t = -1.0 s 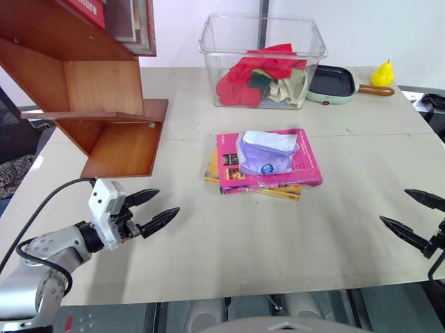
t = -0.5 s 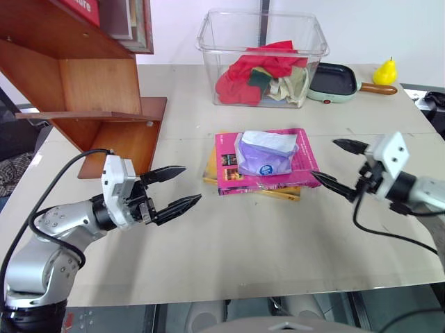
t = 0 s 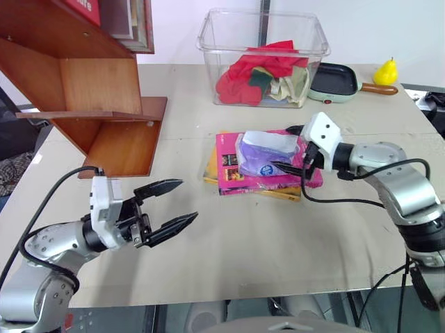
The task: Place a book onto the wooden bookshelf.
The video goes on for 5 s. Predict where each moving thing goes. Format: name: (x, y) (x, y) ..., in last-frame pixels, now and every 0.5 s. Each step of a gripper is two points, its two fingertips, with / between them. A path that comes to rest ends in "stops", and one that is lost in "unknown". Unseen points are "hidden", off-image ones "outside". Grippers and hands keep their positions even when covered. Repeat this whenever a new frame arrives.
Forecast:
purple and white wipes pack: (267, 153) (273, 153) (319, 161) (366, 169) (395, 173) (400, 173) (405, 172) (406, 173) (408, 176) (413, 180) (412, 180)
pink book: (268, 161) (270, 160) (267, 159) (265, 158) (263, 158) (254, 159) (245, 160) (240, 161) (239, 161) (248, 160) (247, 160)
wooden bookshelf: (85, 72) (88, 71) (84, 73) (80, 74) (79, 74) (78, 74) (76, 74) (80, 73) (85, 72) (98, 70) (99, 71)
left gripper: (184, 181)/(199, 213) (186, 192)/(197, 229) (204, 189)/(213, 226) (223, 186)/(229, 223) (219, 185)/(228, 220) (204, 189)/(216, 226) (188, 193)/(204, 231) (198, 208)/(203, 226) (206, 209)/(203, 219) (224, 182)/(225, 199) (227, 167)/(227, 188)
right gripper: (285, 129)/(270, 162) (281, 149)/(275, 157) (319, 149)/(306, 163) (357, 149)/(337, 169) (351, 151)/(331, 173) (321, 152)/(309, 166) (290, 153)/(288, 160) (314, 159)/(304, 180) (331, 177)/(321, 214) (327, 189)/(318, 232) (326, 192)/(317, 235)

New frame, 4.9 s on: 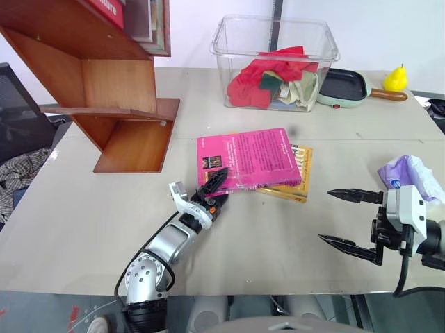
purple and white wipes pack: (412, 180) (409, 179) (408, 178) (415, 182) (407, 180) (403, 180) (405, 178) (416, 184) (409, 183) (404, 180) (408, 180)
pink book: (248, 161) (244, 159) (211, 134) (217, 66) (163, 52) (63, 47) (73, 90) (94, 80) (82, 93) (82, 94) (90, 93)
wooden bookshelf: (99, 71) (98, 74) (89, 71) (92, 68) (85, 69) (84, 69) (86, 69) (99, 67) (84, 63) (84, 62) (93, 62)
left gripper: (228, 167)/(229, 189) (221, 168)/(220, 182) (187, 148)/(185, 158) (197, 92)/(190, 90) (147, 67)/(145, 53) (28, 60)/(26, 43) (73, 103)/(72, 87) (108, 87)/(106, 73) (122, 116)/(119, 80) (190, 124)/(202, 150) (180, 175)/(200, 199)
right gripper: (327, 192)/(318, 235) (324, 192)/(315, 235) (318, 183)/(310, 224) (320, 157)/(310, 194) (327, 128)/(314, 161) (332, 111)/(321, 149) (346, 109)/(332, 156) (346, 109)/(331, 158) (350, 113)/(334, 162) (350, 115)/(334, 160) (360, 147)/(341, 182)

